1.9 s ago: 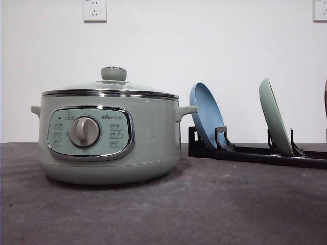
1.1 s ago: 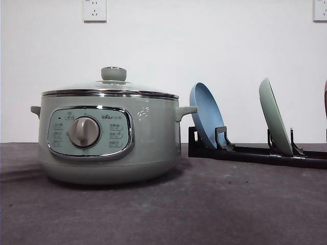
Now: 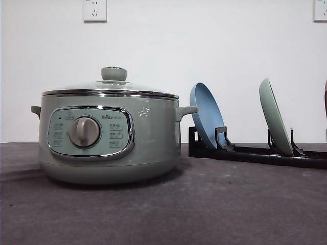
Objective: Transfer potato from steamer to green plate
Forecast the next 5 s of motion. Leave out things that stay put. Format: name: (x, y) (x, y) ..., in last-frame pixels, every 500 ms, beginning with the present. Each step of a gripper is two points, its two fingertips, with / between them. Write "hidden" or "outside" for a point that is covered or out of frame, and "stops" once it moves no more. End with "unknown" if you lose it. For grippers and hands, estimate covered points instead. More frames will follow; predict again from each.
green plate: (276, 117) (276, 117) (276, 117) (276, 117) (276, 117) (275, 115) (274, 114) (276, 74) (291, 21) (307, 6) (314, 40)
right gripper: outside outside outside (245, 51)/(275, 65) (254, 77)/(283, 91) (255, 78)/(275, 86) (256, 80)/(267, 81) (259, 38)/(267, 37) outside outside (293, 3)/(305, 0)

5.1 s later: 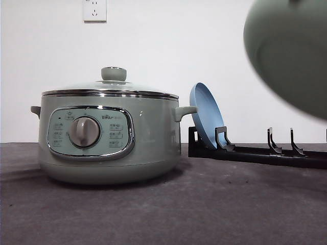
green plate: (315, 51) (308, 120) (302, 165) (289, 188) (286, 200) stops
left gripper: outside outside outside outside outside outside outside outside outside (91, 67)/(128, 54) (95, 73)/(130, 63)
right gripper: (293, 3)/(305, 0) (278, 84)/(291, 78) (262, 149)/(276, 140) (238, 186)/(256, 172) (197, 161)/(238, 164) (201, 26)/(246, 56) outside outside outside outside outside

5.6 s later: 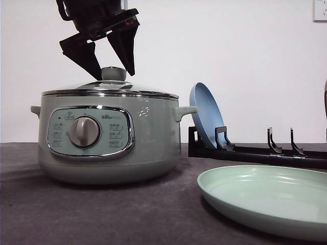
glass steamer lid: (111, 88) (111, 87) (111, 84) (108, 47) (93, 32) (58, 37) (28, 40) (16, 41) stops
left gripper: (101, 81)/(132, 76) (104, 80)/(125, 77) (103, 75)/(125, 72) (98, 31)/(122, 30) (82, 14)/(107, 15) (48, 20)/(72, 22) (18, 24)/(44, 26) (6, 25)/(32, 27) stops
right gripper: outside outside outside outside outside outside (289, 0)/(314, 7) (192, 0)/(229, 31) (127, 36)/(163, 62) (96, 82)/(128, 93) (100, 116)/(127, 121)

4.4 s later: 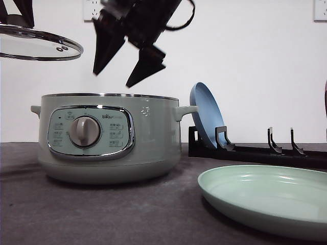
orange-brown potato: hidden hidden hidden hidden (119, 85) hidden hidden (298, 93) (295, 138) (289, 174) (287, 184)
right gripper: (95, 75)/(128, 87) (100, 113)/(128, 118) (100, 128)/(124, 131) (104, 139)/(118, 139) (107, 94)/(126, 92) outside outside (274, 108)/(317, 105) (269, 150)/(308, 145) (262, 184)/(301, 177) (259, 188)/(302, 181)

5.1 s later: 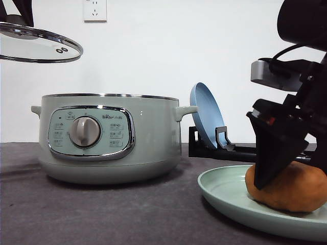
glass steamer lid: (16, 41) (16, 41) (16, 41) (22, 41) (45, 38) (83, 33) (101, 35) (104, 64) (108, 77) (108, 80) (111, 85)
left gripper: (6, 25)/(32, 27) (6, 25)/(32, 27) (6, 25)/(33, 27) (12, 24)/(38, 26) (36, 20)/(61, 21) (73, 13)/(97, 14) (90, 16)/(114, 15) (95, 45)/(120, 45) (99, 61)/(124, 62) (100, 67)/(123, 67) (103, 76)/(126, 75)
right gripper: (258, 188)/(302, 181) (242, 113)/(293, 126) outside outside outside outside outside outside outside outside outside

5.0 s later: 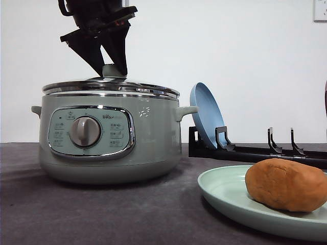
left gripper: (104, 77)/(126, 75) (106, 78)/(127, 77) (106, 79)/(128, 77) (105, 80)/(127, 78) (104, 79)/(129, 75) (103, 73)/(138, 64) outside outside outside outside outside

